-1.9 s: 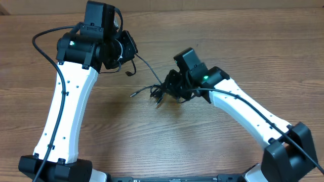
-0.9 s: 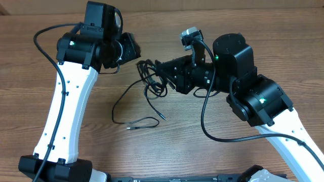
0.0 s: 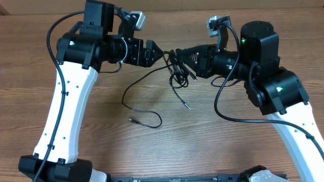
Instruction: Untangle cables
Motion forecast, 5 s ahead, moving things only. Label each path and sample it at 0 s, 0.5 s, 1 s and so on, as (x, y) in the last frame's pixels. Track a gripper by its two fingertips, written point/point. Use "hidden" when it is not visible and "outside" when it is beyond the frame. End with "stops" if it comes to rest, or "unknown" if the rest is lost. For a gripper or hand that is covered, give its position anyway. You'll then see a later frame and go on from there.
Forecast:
tangled black cables: (165, 84) (162, 85) (159, 80) (157, 74) (158, 72) (168, 67) (176, 64) (175, 65) (152, 73) (116, 86) (109, 88)
robot's left gripper: (142, 51)/(162, 54) (149, 55)/(165, 63) (147, 53)/(162, 60) (135, 54)/(153, 54) (124, 58)/(142, 55) (113, 60)/(131, 56) (102, 66)/(120, 61) (89, 70)/(107, 63) (84, 71)/(103, 64) (59, 80)/(78, 70) (77, 72)/(95, 63)
robot's right gripper: (179, 55)/(179, 55) (171, 55)/(171, 55) (168, 59)/(169, 59) (168, 62)/(168, 62) (177, 60)/(177, 60) (209, 55)/(209, 55) (219, 53)/(219, 53) (223, 53)/(223, 53) (221, 54)/(221, 54) (230, 52)/(230, 52) (204, 47)/(227, 61)

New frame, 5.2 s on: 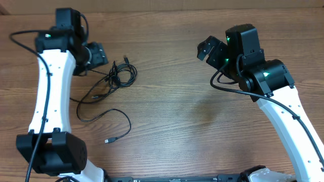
tangled black cables: (109, 88) (112, 87) (116, 85) (119, 83) (145, 78) (157, 73) (163, 72) (170, 73) (176, 76) (191, 88) (199, 98)
robot's left gripper: (89, 69)/(107, 61) (108, 70)/(123, 67) (112, 71)/(117, 70) (123, 56)/(123, 56) (148, 50)/(148, 50) (161, 54)/(161, 54) (162, 58)/(162, 58) (164, 60)/(164, 60) (161, 58)/(161, 58) (133, 64)/(133, 64) (119, 72)/(121, 71)
robot's right gripper: (200, 48)/(222, 62) (197, 54)/(219, 68) (194, 56)/(217, 70) (194, 58)/(216, 71) (184, 61)/(206, 71) (178, 70)/(199, 75) (197, 71)/(222, 80) (193, 65)/(215, 73) (200, 75)/(216, 81) (226, 74)/(242, 82) (224, 76)/(241, 86)

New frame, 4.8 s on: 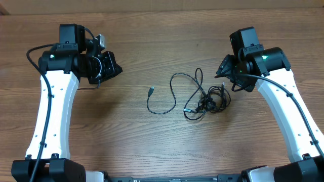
tangled black cables: (199, 98) (199, 98) (198, 98) (190, 93) (177, 84) (164, 76) (166, 74) (171, 73) (172, 70) (172, 67) (170, 73)
robot's left gripper: (121, 70)/(121, 70) (115, 75)/(123, 70) (110, 79)/(128, 69) (118, 80)/(136, 71) (133, 80)/(151, 75) (144, 68)/(160, 64) (149, 61)/(157, 57) (147, 64)/(158, 60) (162, 67)/(175, 67) (159, 56)/(173, 55) (153, 56)/(166, 53)
robot's right gripper: (223, 71)/(241, 81) (210, 87)/(227, 94) (196, 101)/(208, 105) (197, 100)/(197, 100) (168, 58)/(168, 58) (159, 62)/(159, 62) (160, 65)/(160, 65) (174, 59)/(174, 59) (171, 51)/(171, 51) (169, 58)/(169, 58) (169, 62)/(169, 62)

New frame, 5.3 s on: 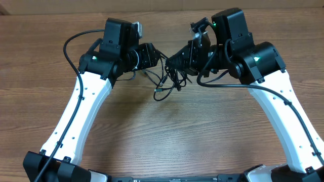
tangled black cables: (169, 77) (174, 71) (177, 67) (177, 64) (172, 59) (172, 63) (162, 94) (159, 105) stops
robot's left gripper: (147, 59)/(159, 55) (159, 56)/(170, 55) (165, 59)/(175, 61) (165, 52)/(175, 54) (165, 47)/(175, 48) (166, 45)/(166, 45) (158, 45)/(167, 45) (144, 62)/(159, 60) (144, 86)/(157, 83) (144, 92)/(157, 90) (144, 93)/(158, 90)
robot's right gripper: (169, 64)/(169, 64) (175, 57)/(175, 57) (173, 43)/(173, 43) (170, 46)/(171, 46) (170, 50)/(170, 50) (169, 55)/(169, 55) (170, 59)/(171, 59) (177, 64)/(191, 69) (183, 88)/(199, 94) (177, 92)/(188, 97) (171, 98)/(180, 101)

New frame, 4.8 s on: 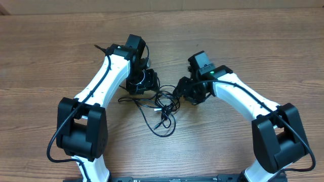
tangled black cables: (159, 105) (158, 105) (161, 98) (154, 96) (145, 100) (144, 100) (144, 100) (144, 100) (145, 101) (148, 101) (160, 88)
robot's left gripper: (144, 93)/(158, 90) (144, 93)/(157, 90) (148, 92)/(161, 90) (153, 88)/(160, 88) (129, 91)/(137, 90) (138, 88)/(139, 88) (143, 74)/(143, 74) (134, 80)/(142, 78) (128, 88)/(138, 87) (132, 100)/(137, 100) (135, 104)/(135, 104)
robot's right gripper: (174, 95)/(184, 98) (177, 100)/(177, 100) (169, 81)/(169, 81) (160, 69)/(160, 69) (212, 67)/(212, 67) (215, 69)/(223, 74) (171, 83)/(188, 89) (160, 92)/(172, 97) (160, 97)/(164, 99) (162, 94)/(162, 94) (169, 63)/(169, 63)

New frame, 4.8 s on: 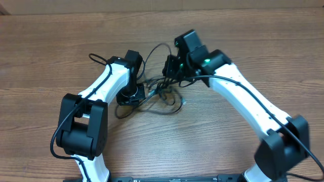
tangled black cables: (157, 90) (166, 82) (174, 74) (172, 79) (170, 81) (167, 77) (152, 76) (154, 79) (169, 82) stops
robot's left gripper: (135, 105)/(135, 105) (135, 103)/(135, 103) (141, 101)/(141, 101) (140, 75)/(159, 71) (161, 78)/(175, 83) (163, 81)/(163, 81) (144, 79)/(144, 79) (149, 78)/(149, 78) (168, 80)/(169, 80) (173, 79)/(173, 79) (173, 79)/(173, 79)
robot's right gripper: (165, 72)/(165, 72) (174, 54)/(174, 54) (181, 49)/(181, 49) (183, 52)/(183, 52) (178, 54)/(178, 54) (177, 53)/(177, 53) (206, 54)/(206, 54) (204, 48)/(224, 60) (184, 62)/(205, 71) (187, 68)/(197, 71) (180, 72)/(188, 72)

